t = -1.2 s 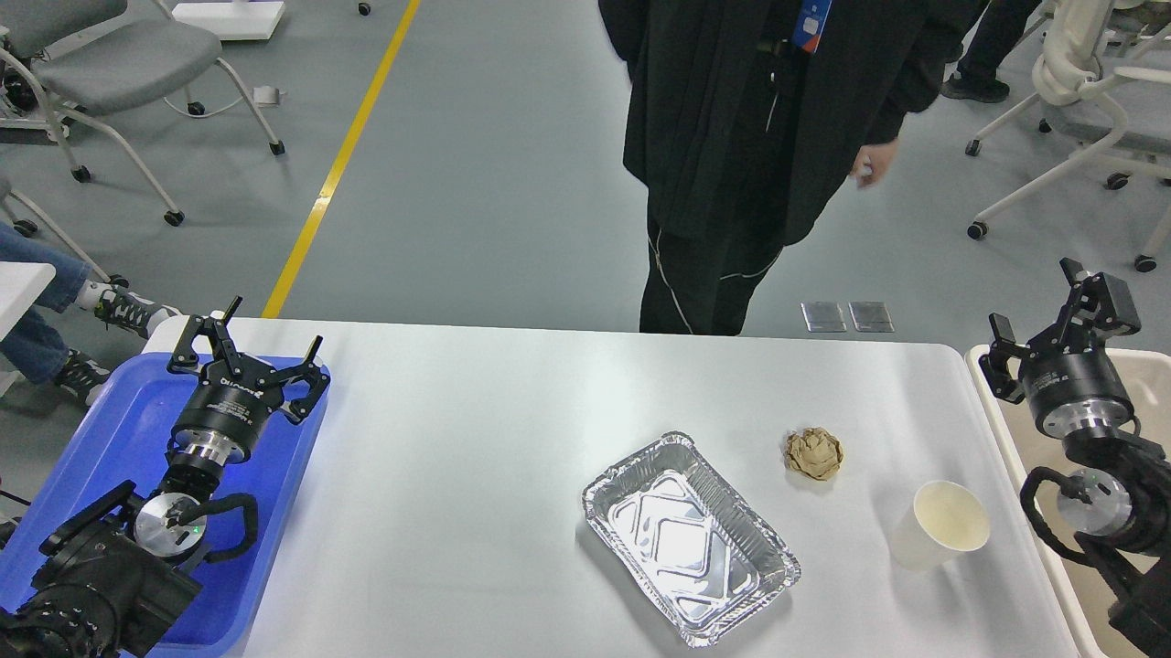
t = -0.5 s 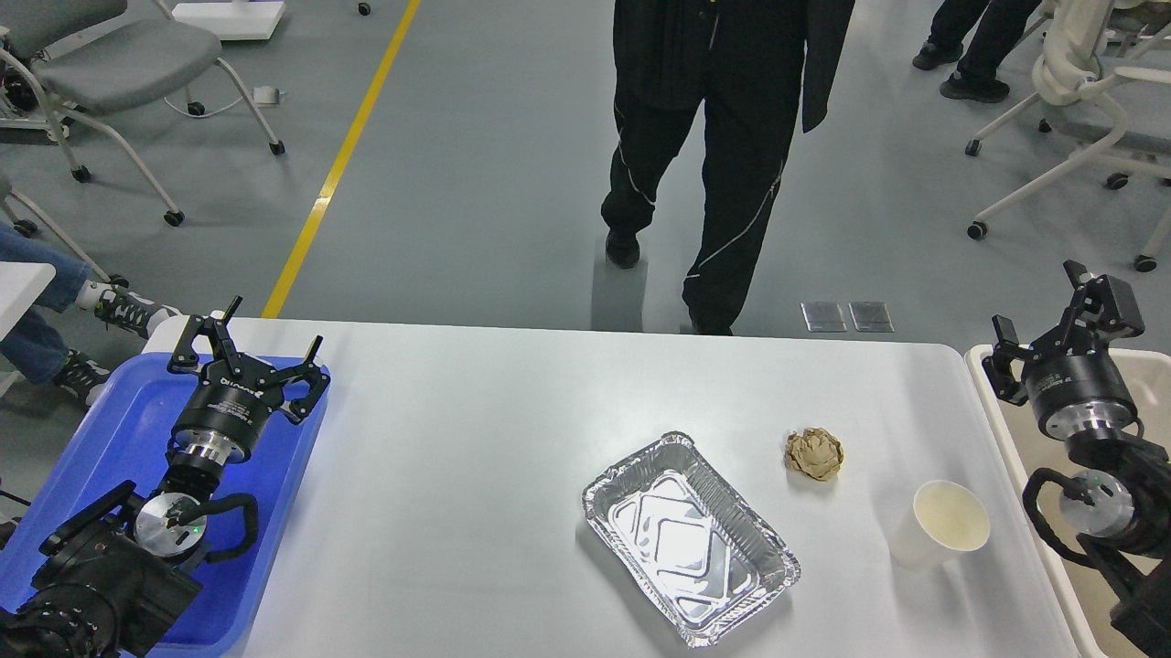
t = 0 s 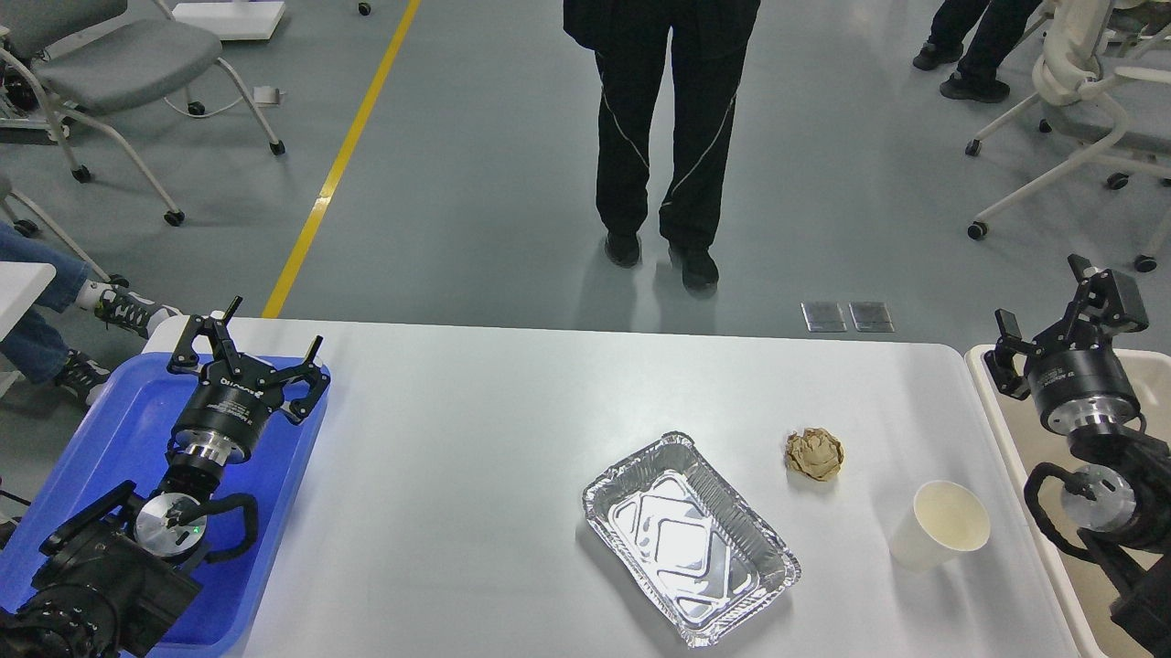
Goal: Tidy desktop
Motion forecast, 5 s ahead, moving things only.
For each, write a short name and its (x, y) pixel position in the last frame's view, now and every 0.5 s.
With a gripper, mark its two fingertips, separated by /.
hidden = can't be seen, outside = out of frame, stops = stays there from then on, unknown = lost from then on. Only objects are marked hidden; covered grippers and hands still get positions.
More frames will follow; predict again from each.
white paper cup: (939, 525) (939, 525) (939, 525) (939, 525) (939, 525) (939, 525) (939, 525) (939, 525) (934, 502) (924, 461) (915, 419)
robot's right gripper: (1095, 259)/(1023, 308) (1095, 245)/(1023, 294) (1070, 202)/(1017, 262) (980, 215)/(998, 267) (939, 354)/(995, 363) (969, 470)/(1030, 464) (963, 490)/(1024, 488) (932, 492)/(985, 491) (949, 496)/(962, 496) (950, 494)/(950, 494) (920, 424)/(920, 424)

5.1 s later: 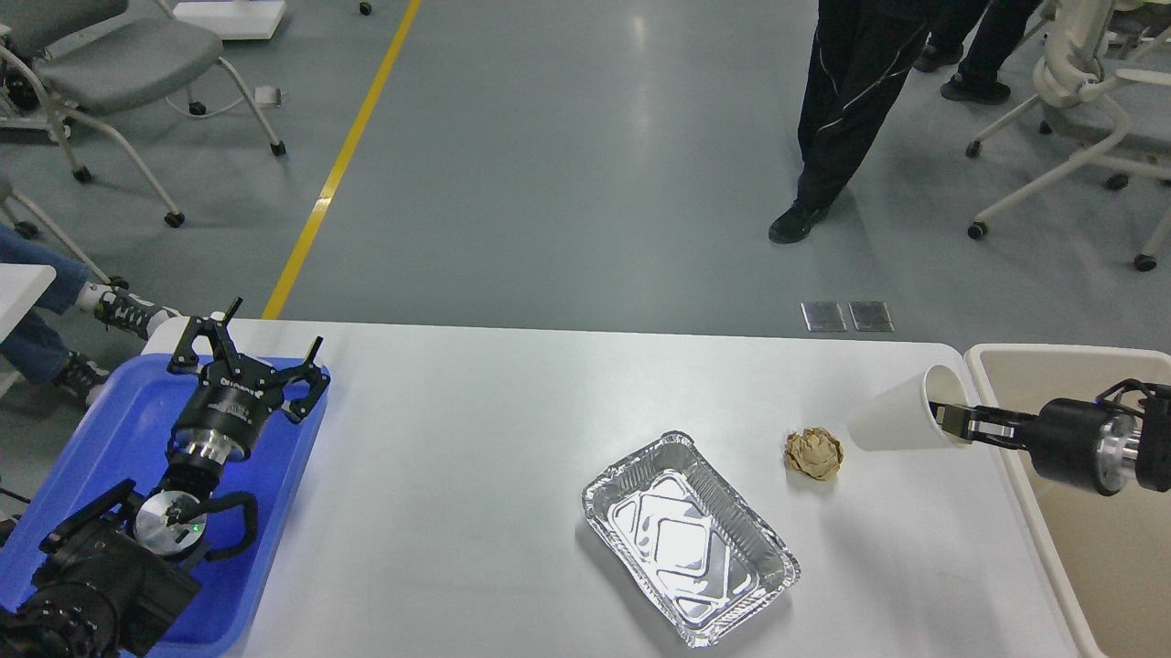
white paper cup: (913, 411) (965, 276) (1051, 162) (1165, 181) hidden hidden (1131, 477) hidden hidden hidden hidden
robot's right gripper: (913, 403)/(913, 403) (902, 270)/(902, 270) (1079, 140)/(1079, 140) outside outside outside (1169, 466)/outside (1152, 442)/outside outside outside/(1166, 208) outside

